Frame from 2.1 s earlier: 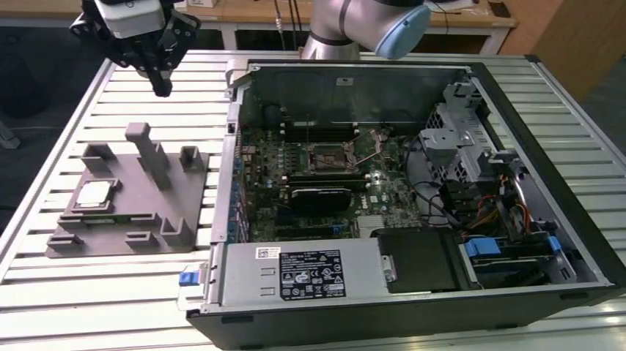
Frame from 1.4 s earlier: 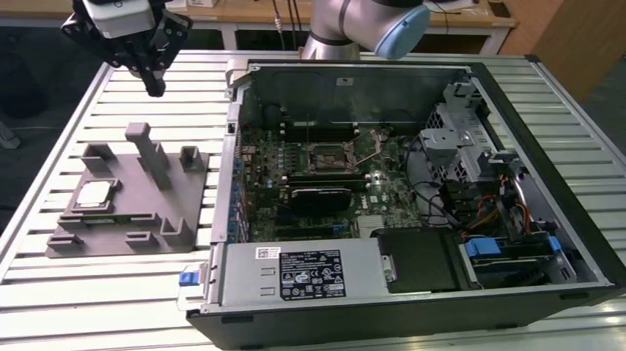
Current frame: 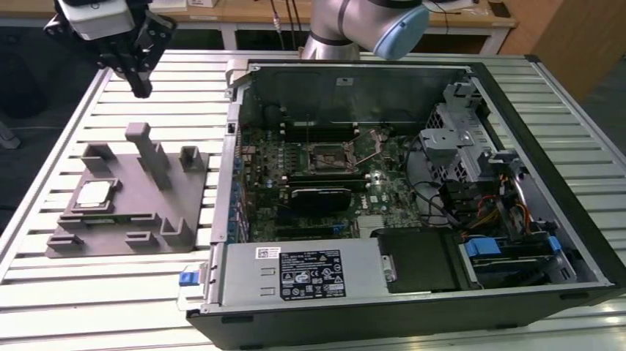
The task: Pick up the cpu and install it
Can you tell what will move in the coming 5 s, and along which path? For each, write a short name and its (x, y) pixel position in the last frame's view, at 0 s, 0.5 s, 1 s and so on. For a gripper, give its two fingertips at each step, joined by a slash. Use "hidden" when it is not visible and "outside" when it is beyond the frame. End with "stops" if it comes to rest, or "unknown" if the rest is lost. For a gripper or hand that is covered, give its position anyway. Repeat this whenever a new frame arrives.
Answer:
gripper: (155, 115)/(155, 115) (152, 116)/(151, 116) (149, 117)/(148, 117) (146, 119)/(146, 119) (144, 120)/(144, 120) (143, 123)/(142, 123) (140, 126)/(140, 126) (137, 128)/(137, 128) (133, 131)/(133, 131) (130, 133)/(129, 133) (126, 135)/(126, 135)

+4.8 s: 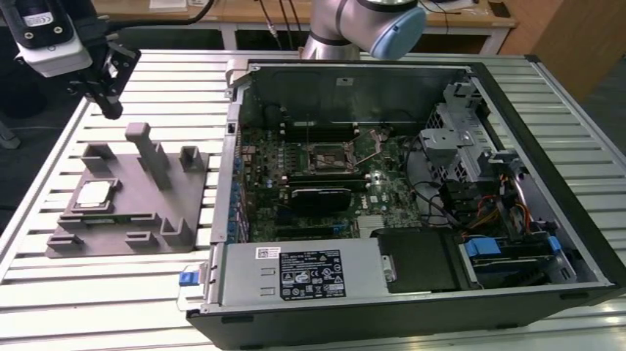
gripper: (128, 134)/(127, 134) (124, 137)/(123, 137) (119, 141)/(119, 141) (115, 143)/(115, 143) (111, 145)/(111, 145) (108, 148)/(107, 148) (104, 150)/(103, 150) (102, 153)/(102, 153) stops

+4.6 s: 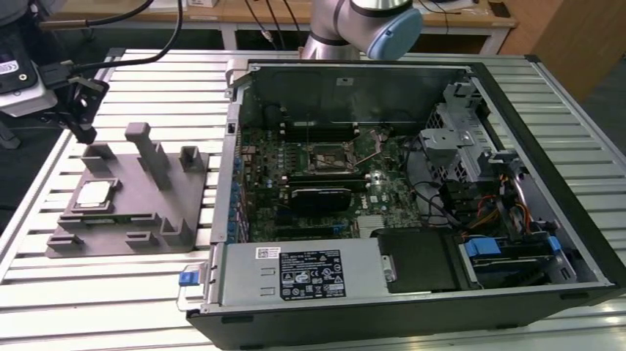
gripper: (103, 156)/(103, 156) (103, 157)/(103, 157) (104, 158)/(103, 158) (105, 160)/(104, 160) (106, 162)/(105, 162) (107, 164)/(106, 164) (107, 166)/(107, 166) (108, 167)/(108, 167) (109, 169)/(108, 169) stops

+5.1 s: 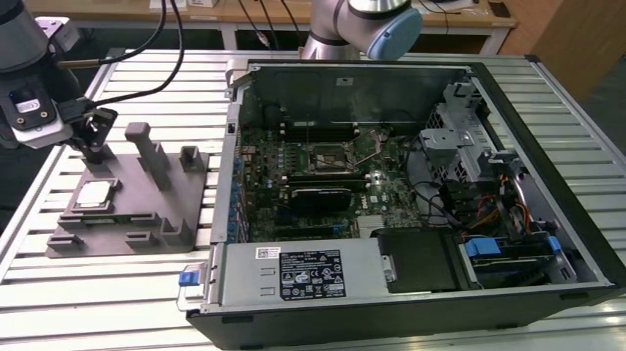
gripper: (112, 174)/(111, 174) (112, 177)/(111, 177) (109, 181)/(109, 181) (107, 185)/(107, 185) (106, 190)/(106, 190) (106, 195)/(105, 195) (106, 198)/(105, 198) (106, 200)/(105, 200) stops

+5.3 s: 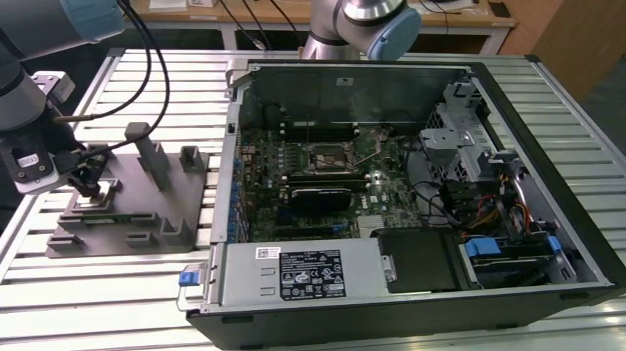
gripper: (107, 204)/(105, 204) (113, 204)/(98, 204) (118, 204)/(93, 204) stops

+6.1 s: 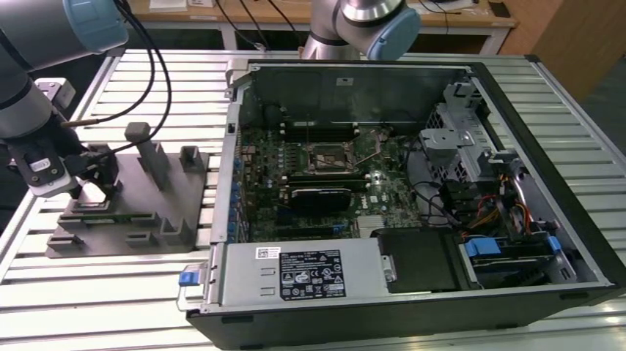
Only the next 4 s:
square silver CPU: (94, 193) (94, 193) (94, 193) (94, 193) (93, 191) (91, 189) (89, 185) (85, 180) (80, 175)
gripper: (122, 204)/(93, 205) (121, 204)/(95, 205) (121, 204)/(95, 205) (121, 203)/(95, 205) (120, 202)/(94, 204) (118, 200)/(92, 202) (116, 198)/(90, 199) (114, 196)/(88, 197) (109, 190)/(82, 191)

